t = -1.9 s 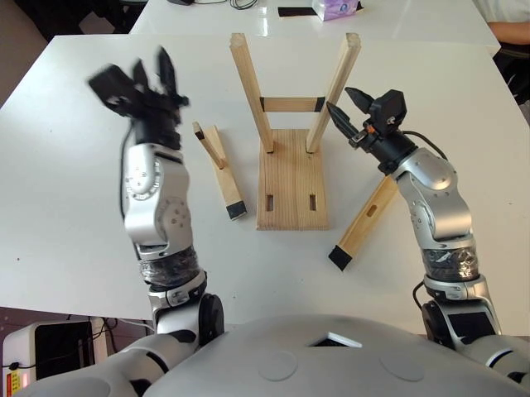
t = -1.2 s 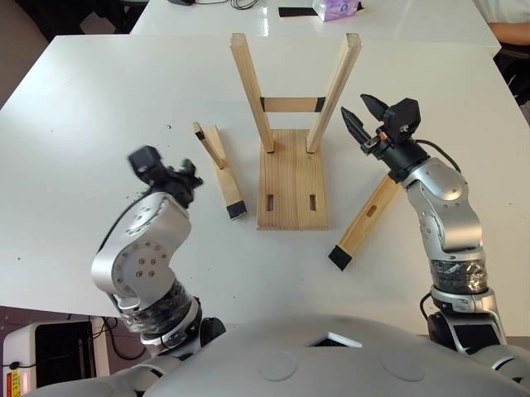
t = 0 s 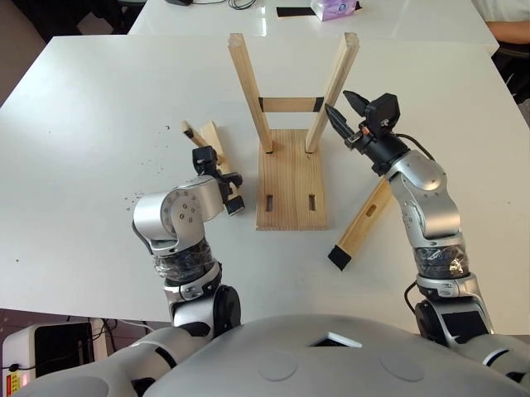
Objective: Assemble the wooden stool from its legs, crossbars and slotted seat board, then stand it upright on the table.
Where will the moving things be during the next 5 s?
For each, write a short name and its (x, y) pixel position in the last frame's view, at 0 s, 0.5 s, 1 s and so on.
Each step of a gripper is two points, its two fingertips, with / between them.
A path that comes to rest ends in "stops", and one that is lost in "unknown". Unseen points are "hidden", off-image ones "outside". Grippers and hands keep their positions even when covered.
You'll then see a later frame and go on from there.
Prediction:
wooden leg with crossbar: (218, 164) (212, 163) (206, 162) hidden (248, 10) (267, 18) (283, 25) (299, 32) (303, 31) (349, 82) (354, 112)
left gripper: (215, 184)/(236, 178) (207, 184)/(227, 180) (199, 184)/(219, 182) outside (234, 0)/(258, 0) (246, 14)/(270, 56) (256, 32)/(277, 77) (266, 51)/(284, 98) (272, 55)/(287, 99) (211, 77)/(232, 103) (184, 76)/(205, 89)
right gripper: (325, 103)/(343, 91) (327, 103)/(345, 91) (330, 102)/(348, 91) outside (305, 0)/(319, 0) (356, 0)/(369, 0) (362, 0)/(367, 0) (367, 0)/(365, 0) (364, 0)/(360, 0) (362, 65)/(364, 39) (357, 102)/(359, 72)

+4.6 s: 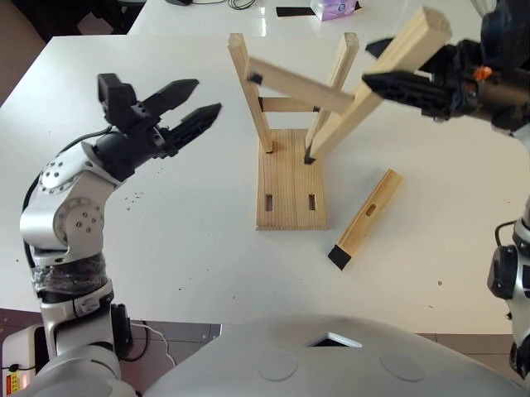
wooden seat board with two legs: (292, 151) (292, 149) (291, 148) (291, 147) (285, 143) (279, 140) (274, 136) (276, 132) (278, 129) stops
wooden leg with crossbar: (358, 93) (353, 116) (348, 140) (344, 164) (330, 163) (316, 161) (306, 159) (307, 151) (308, 144) stops
slotted wooden leg: (365, 219) (365, 219) (365, 219) (365, 219) (365, 219) (365, 219) (365, 219) (365, 219) (365, 219) (369, 212) (375, 201)
left gripper: (199, 81)/(221, 104) (181, 74)/(202, 85) (162, 67)/(182, 66) (144, 60)/(162, 46) (148, 70)/(167, 56) (152, 79)/(171, 66) (152, 86)/(171, 73) (135, 83)/(150, 68) (119, 79)/(129, 64) (117, 85)/(129, 67) (123, 94)/(136, 76)
right gripper: (362, 78)/(365, 47) (356, 108)/(358, 79) (349, 138)/(350, 110) (343, 169)/(343, 141) (330, 168)/(330, 141) (316, 168)/(316, 141) (308, 173)/(307, 146) (318, 206)/(316, 175) (328, 238)/(325, 204) (359, 248)/(353, 215) (379, 207)/(377, 187)

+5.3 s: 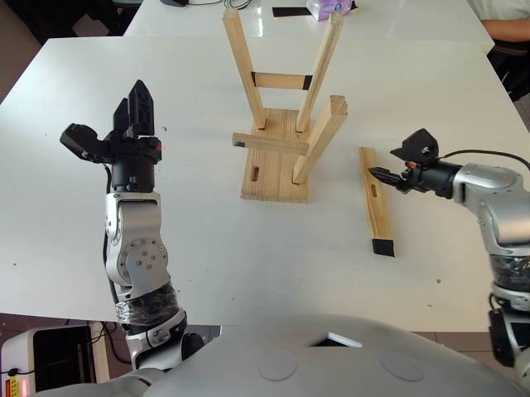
slotted wooden leg: (375, 201) (377, 201) (380, 201) (382, 201) (404, 78) hidden (372, 7) (308, 29) (300, 29) (234, 35) (169, 41)
left gripper: (125, 98)/(139, 79) (125, 102)/(141, 84) (126, 106)/(142, 89) (126, 111)/(143, 93) (105, 74)/(123, 55) outside outside outside outside outside (135, 0)/(160, 17)
right gripper: (369, 170)/(373, 168) (374, 186)/(383, 181) (380, 203)/(392, 194) (385, 220)/(401, 207) (399, 112)/(416, 103) outside (347, 13)/(356, 5) (315, 68)/(323, 23) (329, 65)/(338, 23) (356, 40)/(371, 13) (383, 14)/(405, 4)

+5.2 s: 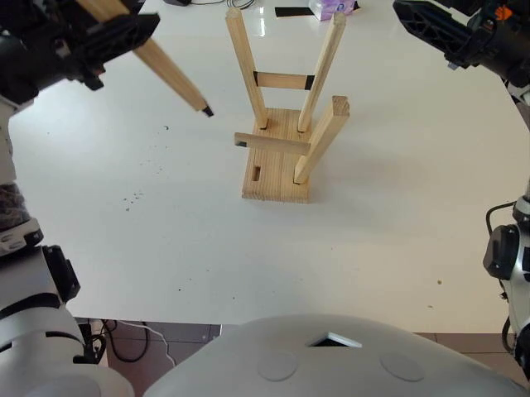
wooden seat board with two legs: (279, 127) (279, 127) (282, 127) (292, 126) (293, 128) (294, 128) (294, 128) (294, 128) (293, 127) (290, 125) (287, 129)
wooden leg with crossbar: (309, 141) (309, 141) (315, 139) (342, 133) (353, 130) (358, 129) (358, 129) (358, 129) (356, 129) (353, 127) (344, 137)
slotted wooden leg: (142, 43) (176, 120) (199, 130) (219, 153) (235, 152) (243, 151) (246, 150) (248, 149) (248, 148) (248, 146) (249, 153)
left gripper: (135, 0)/(160, 17) (183, 92)/(198, 108) (208, 101)/(222, 121) (225, 128)/(238, 147) (244, 128)/(256, 148) (254, 127)/(265, 148) (258, 126)/(268, 149) (261, 125)/(270, 149) (261, 125)/(270, 147) (263, 122)/(272, 143) (268, 135)/(274, 158)
right gripper: (393, 4)/(418, 0) (374, 2)/(399, 0) (365, 7)/(389, 0) (363, 4)/(387, 1) (368, 21)/(389, 7) (372, 31)/(392, 13) (376, 37)/(397, 21) (378, 39)/(400, 24) (376, 41)/(398, 26) (373, 45)/(395, 31) (372, 57)/(394, 44)

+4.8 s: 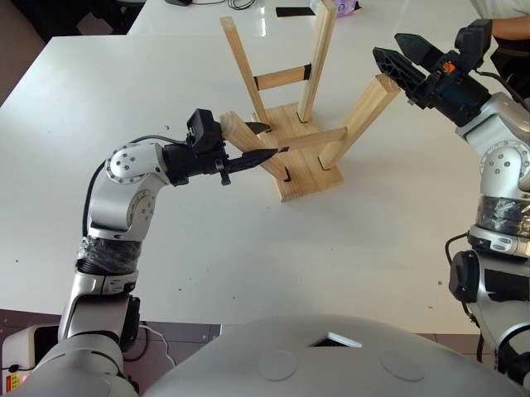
wooden seat board with two legs: (288, 122) (284, 140) (280, 134) (281, 134) (281, 133) (279, 132) (272, 135) stops
wooden leg with crossbar: (349, 126) (335, 153) (335, 141) (339, 137) (340, 135) (339, 134) (325, 141) (318, 144) (317, 149) (310, 149) (306, 148)
slotted wooden leg: (253, 147) (242, 163) (248, 160) (255, 159) (257, 157) (257, 156) (242, 158) (235, 159) (233, 161) (225, 157) (220, 154)
left gripper: (270, 127)/(278, 150) (264, 147)/(267, 170) (267, 141)/(274, 164) (273, 139)/(282, 162) (275, 138)/(284, 161) (276, 137)/(284, 161) (262, 141)/(268, 165) (255, 143)/(260, 167) (253, 145)/(258, 170) (236, 118)/(248, 150) outside
right gripper: (373, 49)/(395, 35) (371, 69)/(393, 59) (377, 0)/(402, 0) (299, 119)/(306, 116) (284, 132)/(287, 130) (283, 119)/(287, 117) (428, 62)/(432, 59) (372, 92)/(376, 90) (349, 107)/(353, 104) (369, 63)/(373, 60) (364, 29)/(368, 25)

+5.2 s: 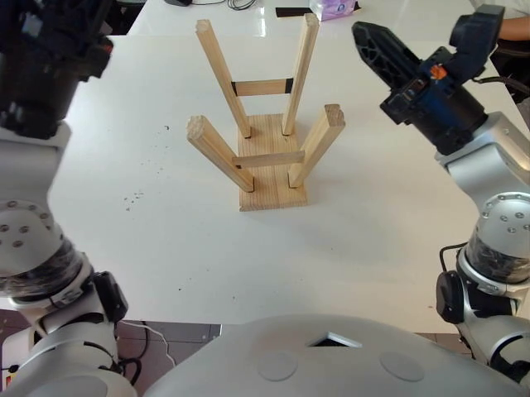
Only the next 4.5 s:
wooden seat board with two legs: (268, 133) (270, 133) (272, 133) (273, 132) (273, 131) (272, 131) (298, 150) (327, 170) (330, 173) (328, 166)
wooden leg with crossbar: (306, 148) (306, 148) (306, 149) (306, 149) (307, 149) (305, 151) (278, 179) (257, 193) (256, 192) (249, 176)
slotted wooden leg: (220, 154) (221, 152) (222, 151) (223, 150) (222, 150) (219, 149) (221, 135) (236, 126) (239, 126) (244, 114)
left gripper: outside outside outside (213, 58)/(217, 59) (179, 126)/(182, 128) (217, 184)/(219, 187) (247, 206)/(249, 209) (243, 207)/(245, 209) (229, 211)/(231, 213) (236, 208)/(238, 211)
right gripper: (353, 26)/(357, 22) (324, 39)/(328, 35) (295, 52)/(298, 48) (285, 65)/(288, 61) (349, 77)/(352, 74) (335, 128)/(336, 125) (293, 179)/(293, 176) (275, 212)/(276, 209) (352, 206)/(353, 204) (364, 199)/(365, 197)

